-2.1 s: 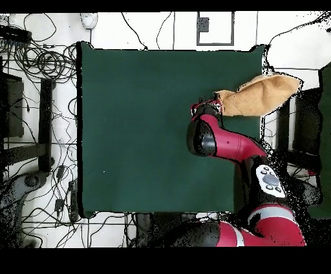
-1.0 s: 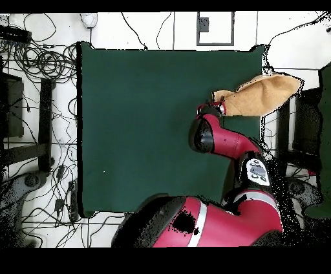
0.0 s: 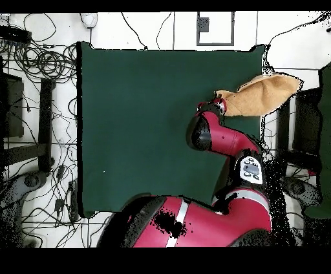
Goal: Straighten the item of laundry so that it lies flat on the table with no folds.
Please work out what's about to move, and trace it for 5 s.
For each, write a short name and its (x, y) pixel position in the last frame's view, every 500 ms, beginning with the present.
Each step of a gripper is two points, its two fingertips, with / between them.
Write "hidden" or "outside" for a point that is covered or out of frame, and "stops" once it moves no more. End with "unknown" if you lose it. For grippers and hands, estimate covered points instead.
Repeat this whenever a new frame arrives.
tan towel: (258, 97) (259, 97) (258, 97) (258, 97) (252, 97) (235, 99) (208, 101) (192, 96) (192, 97) (193, 99) (184, 104)
gripper: (218, 96)/(218, 96) (221, 97)/(221, 97) (222, 96)/(222, 96) (221, 96)/(221, 96) (213, 97)/(213, 97) (195, 98)/(195, 98) (165, 97)/(165, 97) (156, 101)/(156, 101) (160, 109)/(160, 109) (169, 115)/(169, 115) (154, 114)/(154, 114)

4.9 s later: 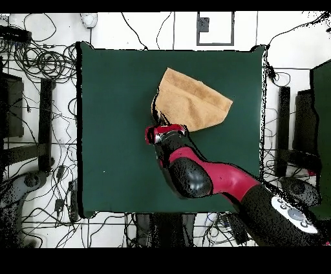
tan towel: (187, 102) (172, 109) (161, 105) (151, 104) (142, 108) (141, 112) (139, 113) (137, 115) (138, 116) (141, 116) (144, 117)
gripper: (154, 114)/(154, 114) (148, 105)/(148, 105) (140, 99)/(140, 99) (127, 99)/(127, 99) (116, 109)/(116, 109) (121, 117)/(121, 117) (123, 121)/(123, 121) (121, 124)/(121, 124) (126, 126)/(126, 126) (143, 125)/(143, 125) (156, 127)/(156, 127)

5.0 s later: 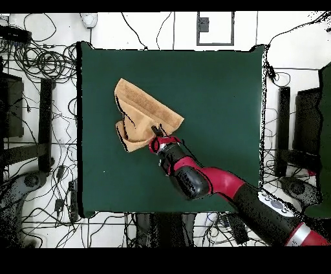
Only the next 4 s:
tan towel: (144, 117) (147, 119) (150, 120) (155, 120) (168, 121) (184, 123) (200, 123) (216, 120) (226, 115)
gripper: (154, 126)/(154, 126) (164, 130)/(164, 130) (174, 131)/(174, 131) (184, 131)/(184, 131) (201, 129)/(201, 129) (223, 124)/(223, 124) (240, 118)/(240, 118) (255, 108)/(255, 108) (267, 100)/(267, 100)

